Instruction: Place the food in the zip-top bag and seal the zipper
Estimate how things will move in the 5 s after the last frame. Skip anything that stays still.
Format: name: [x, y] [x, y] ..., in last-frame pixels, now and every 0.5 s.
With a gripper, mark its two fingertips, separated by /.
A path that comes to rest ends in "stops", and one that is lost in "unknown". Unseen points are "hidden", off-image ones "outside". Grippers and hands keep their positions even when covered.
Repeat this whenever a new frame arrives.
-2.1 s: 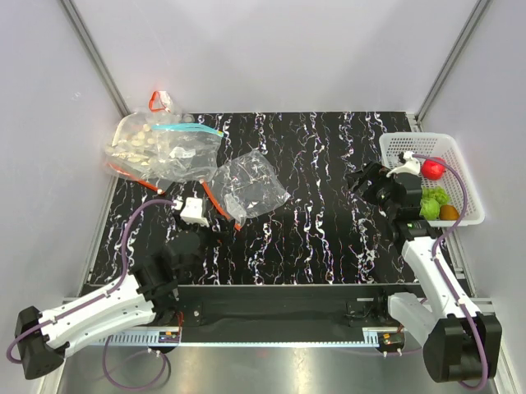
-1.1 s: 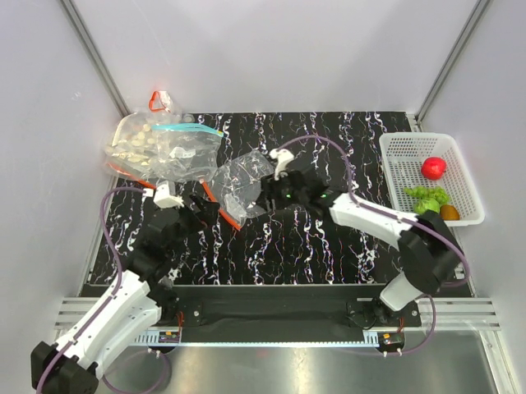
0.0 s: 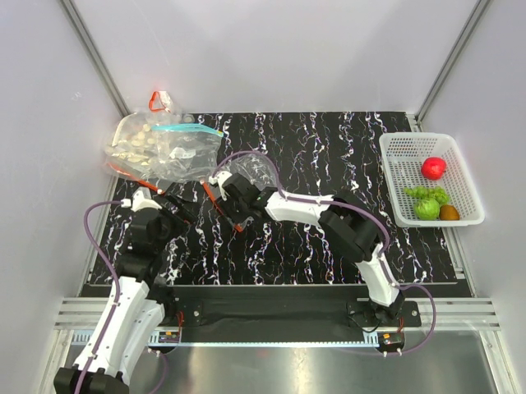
clear bag with orange zipper: [246, 188] [249, 190] [251, 192] [254, 198] [256, 202] [259, 201] [261, 202] [261, 203] [263, 204] stops
clear bag with blue zipper: [184, 153] [187, 153] [191, 153] [193, 158] [196, 162] stops
robot's left gripper: [181, 219]/[199, 204] [188, 219]/[206, 206] [200, 217]/[217, 208] [214, 209]/[232, 201] [215, 200]/[232, 192] [218, 200]/[230, 195] [219, 199]/[232, 194] [222, 197]/[235, 191] [227, 196]/[238, 192] [229, 197]/[238, 193] [241, 193]/[241, 193]
robot's right gripper: [228, 220]/[235, 214] [236, 217]/[236, 217] [245, 215]/[245, 215] [252, 223]/[252, 223] [253, 223]/[253, 223] [255, 220]/[255, 220] [255, 220]/[255, 220] [255, 220]/[255, 220] [254, 222]/[254, 222] stops

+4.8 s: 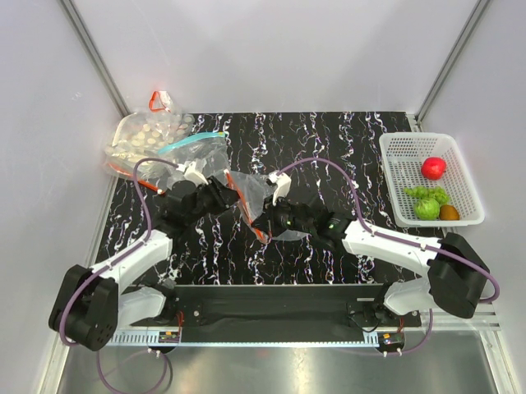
clear bag with orange zipper: [265, 206] [265, 205] [259, 204] [256, 205] [247, 199] [254, 207] [258, 209] [259, 207] [258, 205] [259, 201] [257, 196]
robot's left gripper: [237, 195]/[241, 193] [242, 190]/[242, 190] [242, 188]/[242, 188] [244, 190]/[244, 190] [238, 177]/[238, 177] [249, 197]/[261, 201] [258, 202]/[277, 210] [259, 204]/[277, 212] [262, 199]/[275, 205] [260, 195]/[260, 196] [245, 186]/[245, 186]
robot's right gripper: [253, 224]/[253, 224] [251, 221]/[260, 215] [244, 210]/[257, 202] [250, 200]/[255, 198] [259, 193]/[259, 193] [275, 209]/[275, 209] [276, 208]/[276, 208] [275, 206]/[275, 206] [273, 203]/[273, 203] [277, 204]/[277, 204] [280, 208]/[280, 208]

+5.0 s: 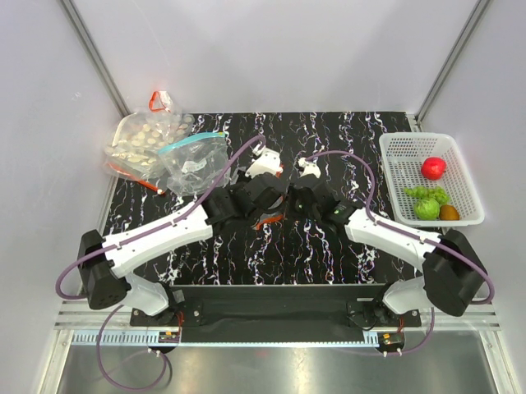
clear bag with orange zipper: [257, 195] [264, 200] [265, 201] [265, 198] [265, 196] [265, 196] [265, 196] [265, 196] [268, 198] [276, 196] [274, 198]
round green fruit: [427, 209] [427, 209] [427, 209] [427, 209] hidden [427, 209] [427, 209] [424, 209] [429, 189] [361, 173] [317, 187]
robot's left gripper: [246, 186]/[246, 186] [262, 198]/[262, 198] [253, 196]/[253, 196] [262, 195]/[262, 195] [267, 195]/[267, 195] [268, 198]/[268, 198] [270, 198]/[270, 198] [270, 198]/[270, 198] [272, 201]/[272, 201] [279, 193]/[279, 193] [282, 194]/[282, 194]
robot's right gripper: [280, 208]/[280, 208] [286, 210]/[289, 210] [300, 212]/[300, 212] [296, 203]/[315, 204] [369, 171]/[394, 186] [422, 182]/[440, 204] [424, 191]/[438, 214] [418, 199]/[428, 220] [425, 181]/[434, 199] [352, 171]/[367, 179] [304, 194]/[317, 195]

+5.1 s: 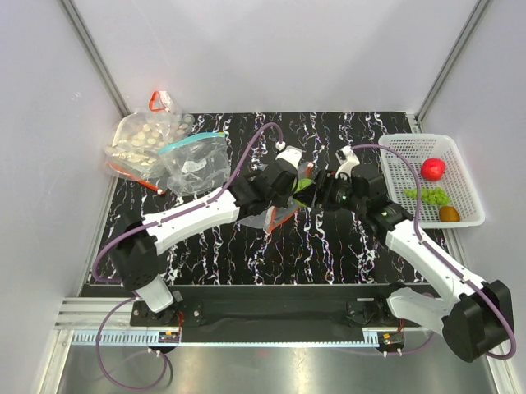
white perforated basket: [431, 181] [431, 181] [431, 181] [431, 181] [431, 181] [431, 181] [431, 181] [431, 181] [429, 180] [419, 178] [402, 174]
round green fruit: [305, 192] [302, 194] [302, 195] [288, 196] [275, 197] [271, 196] [279, 203] [283, 206] [283, 206] [282, 204] [278, 199]
green grapes: [428, 195] [428, 195] [428, 195] [428, 195] [428, 195] [428, 195] [428, 195] [429, 195] [430, 193] [427, 187] [414, 181]
brown kiwi: [449, 214] [449, 214] [449, 214] [449, 214] [449, 214] hidden hidden [449, 214] hidden [431, 208] [396, 203]
red apple: [433, 169] [433, 169] [433, 169] [433, 169] [433, 169] hidden hidden [433, 169] [432, 169] [418, 169] [388, 172]
robot's left gripper: [283, 193]/[283, 193] [289, 191]/[289, 191] [295, 188]/[295, 188] [295, 189]/[295, 189] [286, 181]/[286, 181] [279, 183]/[279, 183] stops
robot's right gripper: [297, 195]/[311, 197] [296, 197]/[311, 200] [294, 196]/[313, 199] [305, 197]/[321, 200] [318, 182]/[335, 185] [405, 155]/[420, 169] [423, 169]/[434, 195] [424, 181]/[432, 205] [425, 190]/[427, 195] [423, 175]/[425, 179] [409, 169]/[412, 172]

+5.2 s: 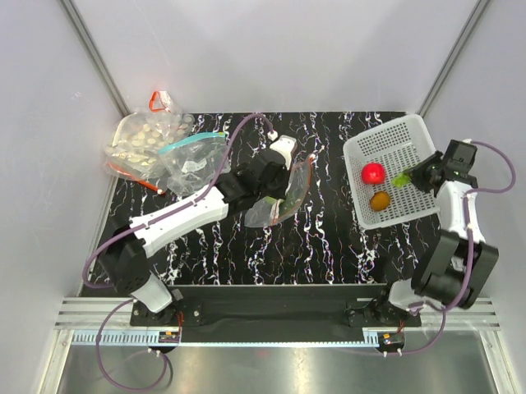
clear bag with orange zipper: [279, 195] [288, 191] [290, 190] [284, 186] [281, 185] [277, 191] [272, 199] [278, 202] [280, 202] [276, 199] [275, 199]
white perforated basket: [394, 172] [375, 171] [367, 171] stops
round green fruit: [276, 197] hidden hidden [280, 186] [281, 187] [271, 190] [264, 197] [272, 199] [271, 197] [267, 193] [266, 192]
green grapes: [408, 177] [377, 184] [356, 184] [342, 173] [323, 175] [310, 188] [303, 193] [298, 198] [287, 206] [278, 208] [277, 209]
brown kiwi: [380, 201] [352, 197] [340, 195] stops
red apple: [373, 173] [376, 167] [376, 162] hidden [374, 163] hidden [372, 163] [372, 164] [367, 162] hidden [352, 155]
robot's left gripper: [287, 184]/[287, 184] [299, 188]/[299, 188] [316, 193]/[316, 193] [306, 184]/[306, 184] [290, 173]/[290, 173] [285, 177]/[285, 177] [289, 185]/[289, 185] [294, 187]/[294, 187] [295, 189]/[295, 189] [285, 181]/[285, 181] [283, 182]/[283, 182]
robot's right gripper: [405, 173]/[408, 177] [367, 188]/[369, 192] [350, 186]/[353, 188] [345, 167]/[348, 169] [316, 175]/[318, 175] [303, 192]/[305, 192] [300, 191]/[303, 192] [289, 197]/[292, 197] [290, 193]/[304, 196] [305, 177]/[320, 180] [342, 170]/[362, 180]

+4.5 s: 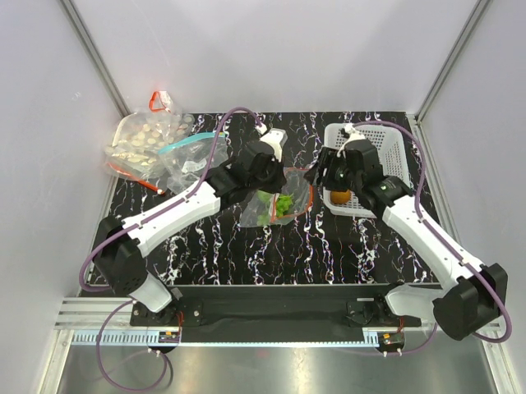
brown kiwi: [340, 195] [340, 195] [341, 194] [346, 187] [328, 187] [296, 201] [285, 208] [281, 210] stops
robot's left gripper: [285, 181]/[285, 181] [284, 183]/[284, 183] [283, 183]/[283, 183] [282, 182]/[282, 182] [281, 183]/[281, 183] [281, 182]/[281, 182] [277, 178]/[277, 178] [275, 180]/[275, 180] stops
robot's right gripper: [307, 176]/[323, 179] [342, 170]/[362, 181] [335, 184]/[353, 196] [344, 183]/[355, 191] [332, 171]/[344, 176] [291, 183]/[303, 184] [288, 174]/[311, 176] [344, 147]/[368, 160] [347, 143]/[368, 157] [347, 150]/[363, 161] [348, 153]/[366, 165]

